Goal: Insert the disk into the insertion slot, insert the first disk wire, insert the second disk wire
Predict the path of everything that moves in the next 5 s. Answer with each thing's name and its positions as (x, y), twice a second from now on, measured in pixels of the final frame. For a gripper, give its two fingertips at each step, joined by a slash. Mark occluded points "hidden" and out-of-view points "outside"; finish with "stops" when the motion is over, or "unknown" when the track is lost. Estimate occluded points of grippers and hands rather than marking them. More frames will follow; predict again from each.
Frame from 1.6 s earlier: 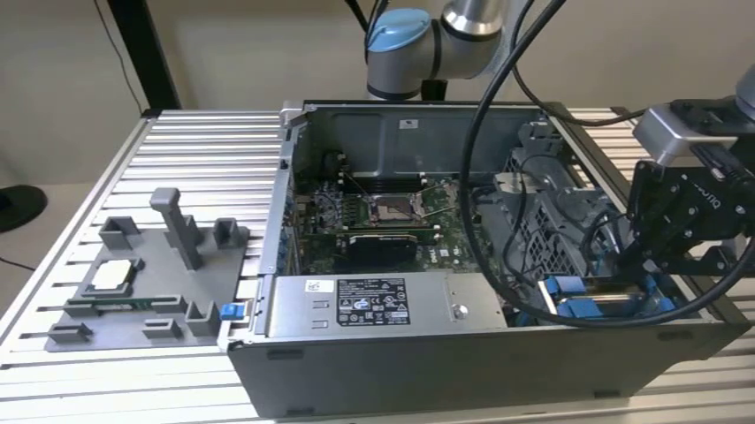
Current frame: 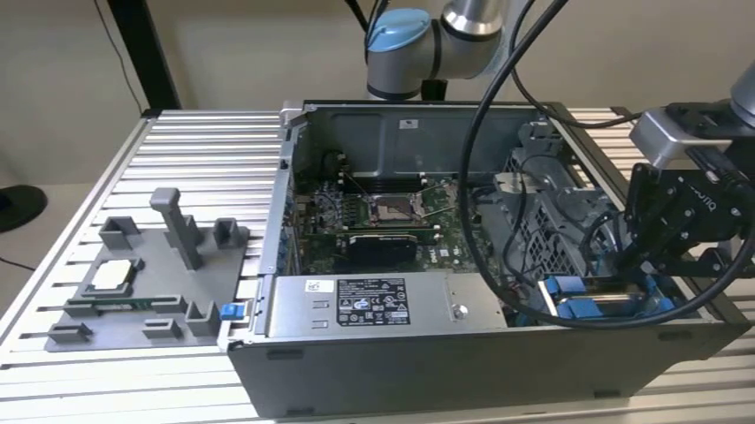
gripper: (626, 270)/(626, 270) (625, 271)/(625, 271) (623, 273)/(623, 273) (620, 277)/(620, 277) (620, 276)/(620, 276) (626, 270)/(626, 270) (635, 258)/(635, 258) (646, 251)/(646, 251) (659, 250)/(659, 250) stops

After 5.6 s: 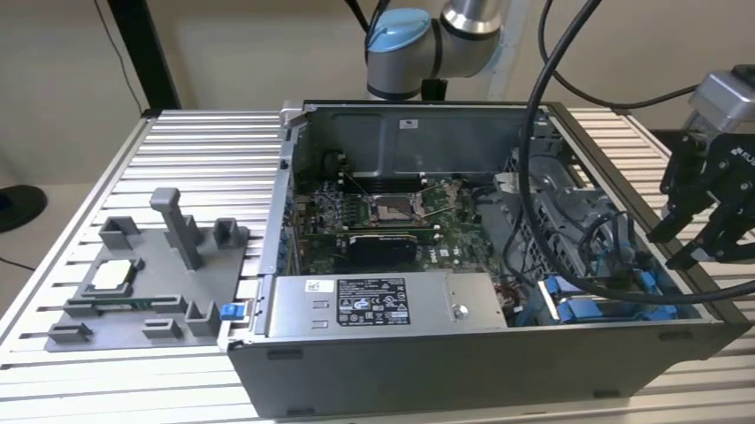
gripper: (650, 211)/(701, 280) (647, 212)/(698, 281) (647, 213)/(698, 282) (643, 213)/(691, 282) (640, 216)/(687, 283) (638, 216)/(684, 284) (638, 216)/(684, 284) (637, 216)/(683, 284) (637, 215)/(682, 283) (648, 254)/(648, 254) (648, 254)/(648, 254)

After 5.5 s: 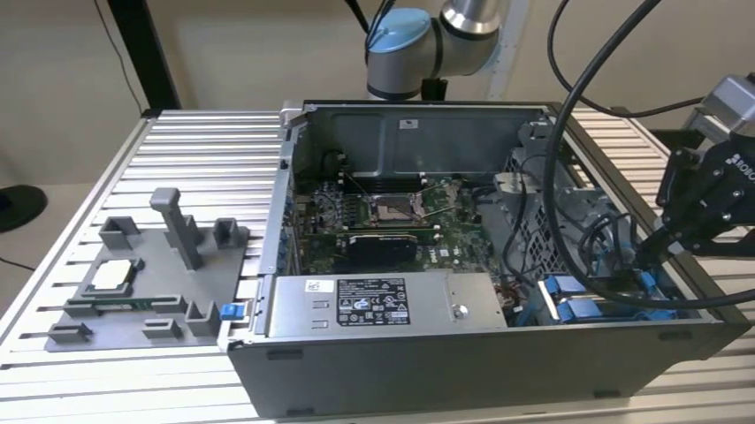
black disk cable: (609, 236) (609, 232) (609, 228) (605, 223) (598, 221) (593, 222) (591, 222) stops
gripper: (648, 254)/(648, 254) (649, 249)/(649, 249) (651, 239)/(651, 239) (640, 236)/(640, 236) (624, 237)/(624, 237) (615, 239)/(615, 239) stops

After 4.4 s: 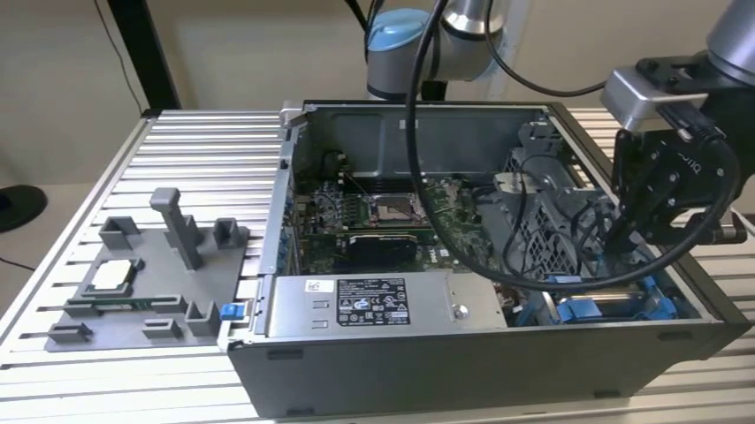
black disk cable: (591, 226) (590, 227) (589, 228) (588, 231) (588, 233) (588, 236) (587, 238) stops
gripper: (618, 244)/(618, 244) (616, 245)/(616, 245) (616, 245)/(616, 245) (616, 245)/(616, 245) (616, 248)/(616, 248) (614, 253)/(614, 253) (613, 259)/(613, 259) (611, 263)/(611, 263) stops

